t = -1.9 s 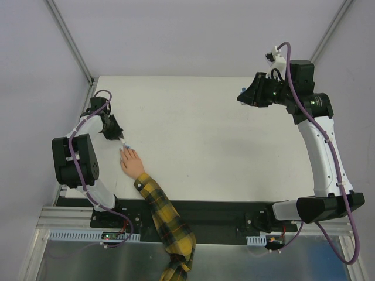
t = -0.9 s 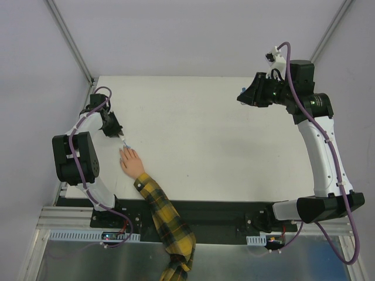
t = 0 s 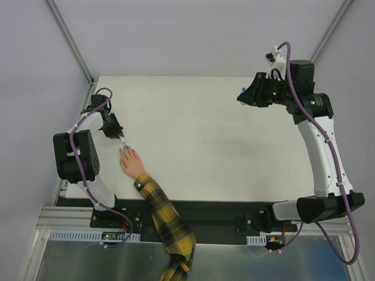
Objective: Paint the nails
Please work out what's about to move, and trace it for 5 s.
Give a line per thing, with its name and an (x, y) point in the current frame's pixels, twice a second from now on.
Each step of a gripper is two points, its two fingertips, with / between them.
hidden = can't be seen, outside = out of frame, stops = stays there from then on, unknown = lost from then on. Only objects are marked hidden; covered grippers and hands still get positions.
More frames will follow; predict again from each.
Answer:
white nail polish brush cap: (122, 138) (122, 138) (122, 127) (148, 123) (164, 133) (167, 143) (170, 138) (169, 134) stops
blue nail polish bottle: (244, 97) (244, 97) (244, 97) (242, 107) (229, 131) (206, 152) (189, 155) (186, 152) (184, 152) (182, 150) (180, 148)
robot's left gripper: (121, 136)/(123, 135) (122, 136)/(124, 135) (121, 124)/(123, 123) (151, 117)/(153, 116) (168, 124)/(170, 124) (169, 139)/(171, 140) (172, 133)/(173, 134) (170, 128)/(171, 129) stops
robot's right gripper: (239, 98)/(243, 98) (239, 98)/(243, 98) (240, 98)/(243, 98) (239, 105)/(242, 105) (225, 138)/(228, 136) (204, 151)/(206, 149) (184, 158)/(186, 155) (181, 156)/(183, 152) (179, 156)/(180, 152) (177, 154)/(179, 150) (176, 152)/(178, 148)

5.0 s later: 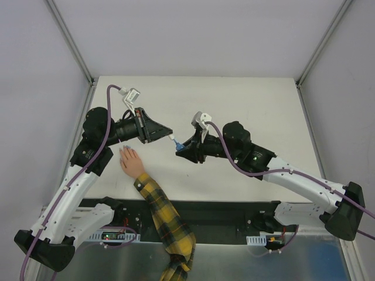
white nail polish brush cap: (170, 134) (170, 134) (170, 135) (170, 135) (169, 132) (170, 132) (168, 135) (174, 135) (178, 126) (182, 118) (183, 112)
blue nail polish bottle: (180, 148) (178, 147) (178, 146) (176, 144) (174, 140) (174, 140) (169, 147) (175, 146) (179, 138) (183, 129) (185, 124)
robot's left gripper: (172, 130)/(173, 130) (172, 130)/(173, 130) (171, 130)/(172, 131) (172, 132)/(173, 132) (171, 128)/(172, 128) (172, 129)/(173, 130) (172, 136)/(172, 138) (172, 136)/(173, 145) (161, 124)/(166, 141) (167, 108)/(175, 115) (180, 111)/(187, 118)
robot's right gripper: (176, 152)/(178, 148) (174, 151)/(176, 147) (174, 150)/(176, 146) (173, 149)/(175, 145) (169, 142)/(171, 139) (169, 143)/(171, 139) (162, 153)/(161, 150) (168, 152)/(167, 148) (176, 137)/(178, 133) (179, 127)/(182, 123) (179, 125)/(182, 122)

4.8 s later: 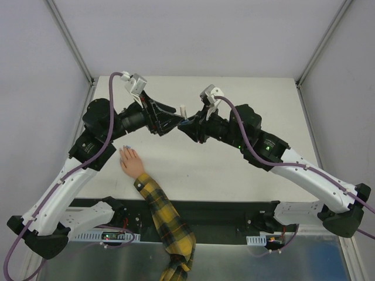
white nail polish brush cap: (183, 112) (183, 113) (180, 136) (180, 130) (180, 125) (179, 121) (177, 119) (178, 131) (181, 134) (182, 120) (180, 118)
blue nail polish bottle: (185, 124) (185, 124) (181, 148) (182, 142) (182, 136) (181, 132) (179, 130) (178, 143) (179, 146) (181, 130) (181, 127)
robot's left gripper: (177, 110)/(185, 117) (185, 111)/(189, 115) (188, 144)/(187, 146) (186, 144)/(181, 158) (174, 123)/(180, 141) (174, 112)/(181, 121) (181, 118)/(182, 119) (184, 147)/(183, 150) (179, 127)/(180, 147) (169, 109)/(178, 121) (173, 107)/(183, 118)
robot's right gripper: (179, 125)/(182, 122) (179, 126)/(182, 123) (174, 157)/(174, 152) (173, 160)/(172, 156) (174, 141)/(175, 137) (173, 134)/(175, 130) (172, 134)/(175, 130) (170, 164)/(169, 159) (173, 150)/(173, 145) (175, 132)/(177, 128) (176, 131)/(179, 127)

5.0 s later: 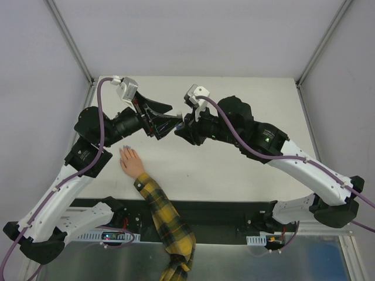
white nail polish brush cap: (180, 118) (177, 125) (176, 134) (177, 132) (176, 124) (173, 123) (172, 131) (172, 149) (171, 134) (169, 122) (169, 130)
blue nail polish bottle: (180, 127) (178, 135) (179, 145) (180, 143) (179, 134) (176, 132) (175, 141) (176, 159) (175, 143) (173, 130) (174, 140)
robot's left gripper: (173, 107)/(183, 118) (180, 113)/(181, 114) (179, 138)/(178, 141) (173, 118)/(173, 138) (159, 107)/(168, 120) (170, 111)/(178, 122) (180, 129)/(181, 131) (179, 146)/(177, 153) (161, 112)/(169, 130) (156, 109)/(168, 121) (172, 119)/(173, 120)
robot's right gripper: (176, 131)/(179, 127) (175, 128)/(178, 124) (174, 156)/(173, 152) (179, 149)/(179, 145) (173, 138)/(175, 134) (169, 135)/(172, 131) (171, 146)/(172, 141) (172, 165)/(171, 160) (173, 146)/(174, 141) (169, 133)/(171, 128) (167, 131)/(170, 126)

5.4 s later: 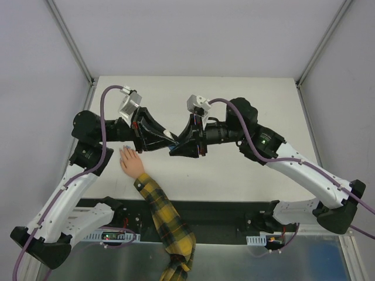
white nail polish brush cap: (169, 137) (172, 142) (167, 131) (162, 126) (161, 126) (161, 125) (162, 125) (162, 125) (162, 126) (161, 142) (162, 145)
blue nail polish bottle: (174, 147) (177, 151) (172, 139) (167, 134) (166, 134) (167, 134) (169, 134) (170, 134) (169, 136) (169, 152) (170, 153)
robot's left gripper: (177, 139)/(177, 142) (173, 128)/(170, 150) (162, 115)/(171, 129) (163, 118)/(167, 123) (170, 131)/(170, 134) (167, 137)/(162, 161) (162, 120)/(167, 136) (164, 119)/(169, 123) (171, 125)/(171, 127) (168, 146)/(167, 150) (165, 130)/(163, 154)
robot's right gripper: (169, 152)/(169, 148) (173, 155)/(173, 150) (167, 142)/(169, 137) (161, 136)/(164, 131) (162, 148)/(163, 143) (166, 166)/(165, 161) (165, 144)/(167, 140) (165, 134)/(168, 130) (164, 136)/(166, 131) (162, 159)/(161, 155) (170, 154)/(171, 150)

